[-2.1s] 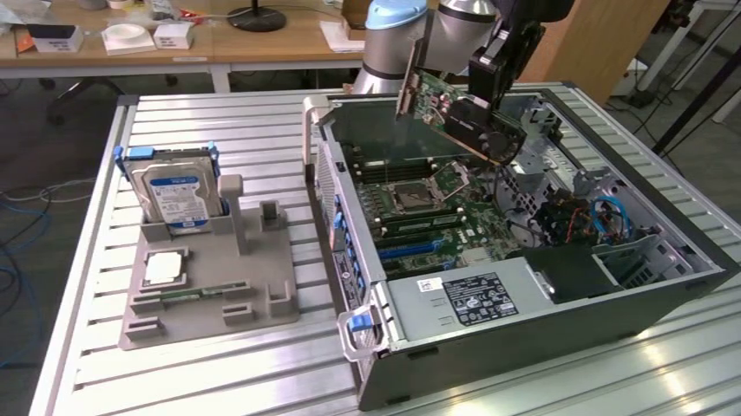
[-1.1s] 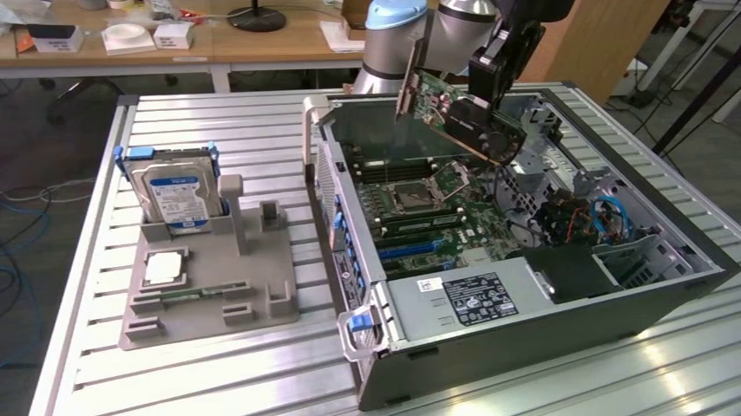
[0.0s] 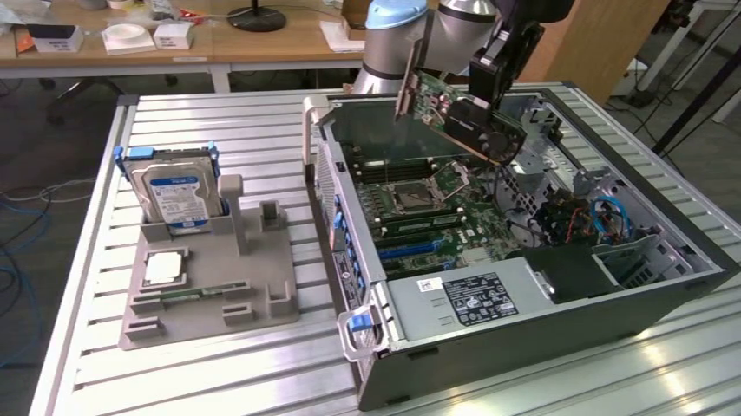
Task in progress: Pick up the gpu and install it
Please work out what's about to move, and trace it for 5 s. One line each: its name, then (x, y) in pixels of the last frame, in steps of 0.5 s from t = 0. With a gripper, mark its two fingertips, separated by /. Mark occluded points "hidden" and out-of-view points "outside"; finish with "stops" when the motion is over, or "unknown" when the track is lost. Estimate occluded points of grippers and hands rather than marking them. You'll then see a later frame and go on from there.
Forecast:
graphics card with black cooler: (461, 117) (458, 118) (456, 120) (455, 121) (453, 123) (452, 125) (452, 127) (451, 129) (450, 131) stops
gripper: (483, 116)/(477, 122) (482, 117)/(477, 123) (481, 118)/(476, 124) (479, 119)/(476, 127) (478, 121)/(475, 128) (476, 123)/(475, 130) (475, 125)/(474, 132) (474, 127)/(473, 135) (473, 129)/(473, 137) stops

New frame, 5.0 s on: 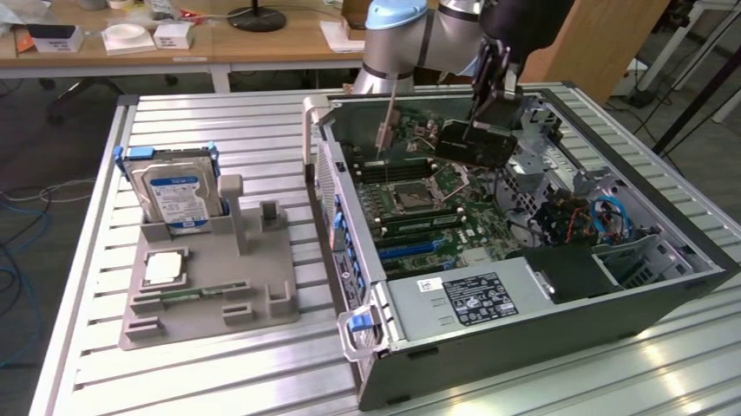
graphics card with black cooler: (448, 135) (447, 137) (445, 139) (444, 142) (443, 146) (441, 148) (440, 151) (440, 154) (439, 157) (440, 161) (440, 164)
gripper: (470, 132)/(471, 140) (469, 134)/(470, 142) (468, 136)/(469, 145) (467, 138)/(469, 146) (465, 140)/(468, 148) (464, 142)/(467, 150) (463, 144)/(467, 152) (462, 146)/(466, 155) stops

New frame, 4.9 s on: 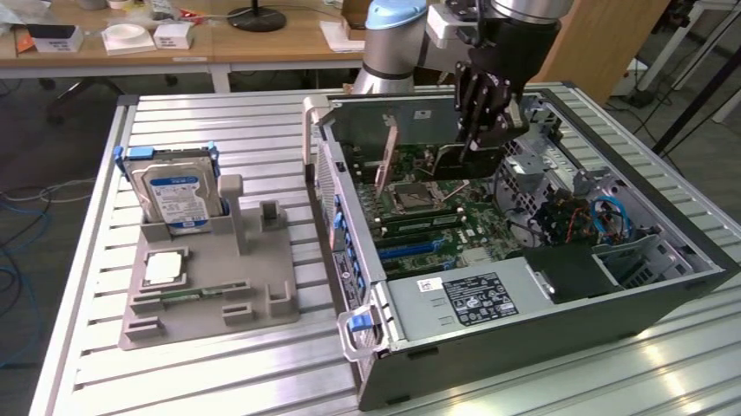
graphics card with black cooler: (440, 163) (439, 166) (438, 170) (438, 174) (437, 177) (436, 180) (435, 182) stops
gripper: (461, 151)/(466, 160) (461, 153)/(466, 161) (461, 157)/(466, 165) (461, 160)/(466, 169) (461, 161)/(466, 170) (460, 164)/(465, 172) (458, 168)/(463, 177) stops

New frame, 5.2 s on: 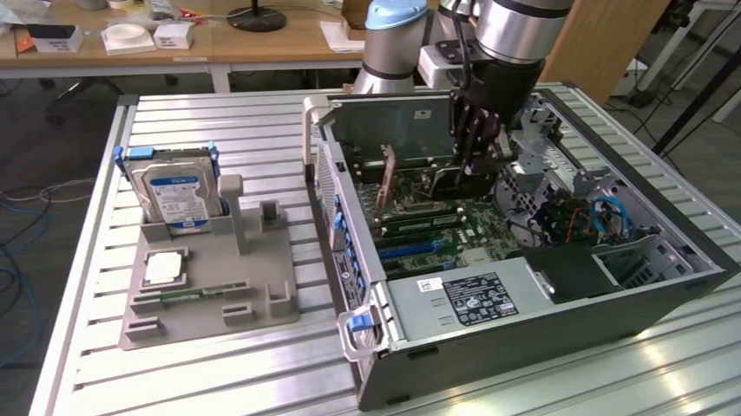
graphics card with black cooler: (434, 187) (434, 190) (434, 192) (434, 195) (432, 199) (431, 202) (429, 206) (426, 210) (424, 213) (422, 217) (420, 220)
gripper: (457, 174)/(462, 182) (458, 175)/(462, 184) (458, 178)/(463, 186) (459, 181)/(464, 190) (457, 184)/(462, 193) (454, 188)/(458, 196) (451, 191)/(456, 200) (448, 194)/(452, 203) (444, 198)/(448, 207) (442, 202)/(446, 211) (440, 206)/(444, 215)

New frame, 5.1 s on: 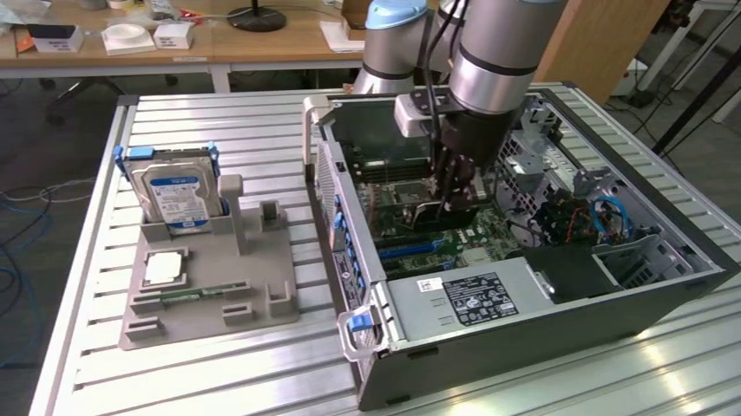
graphics card with black cooler: (419, 221) (417, 223) (414, 225) (411, 228) (410, 229) (410, 230) stops
gripper: (439, 207)/(443, 216) (436, 211)/(440, 220) (433, 213)/(437, 222) (430, 215)/(434, 224) (430, 215)/(434, 224) (430, 216)/(433, 225) (429, 218)/(433, 227) stops

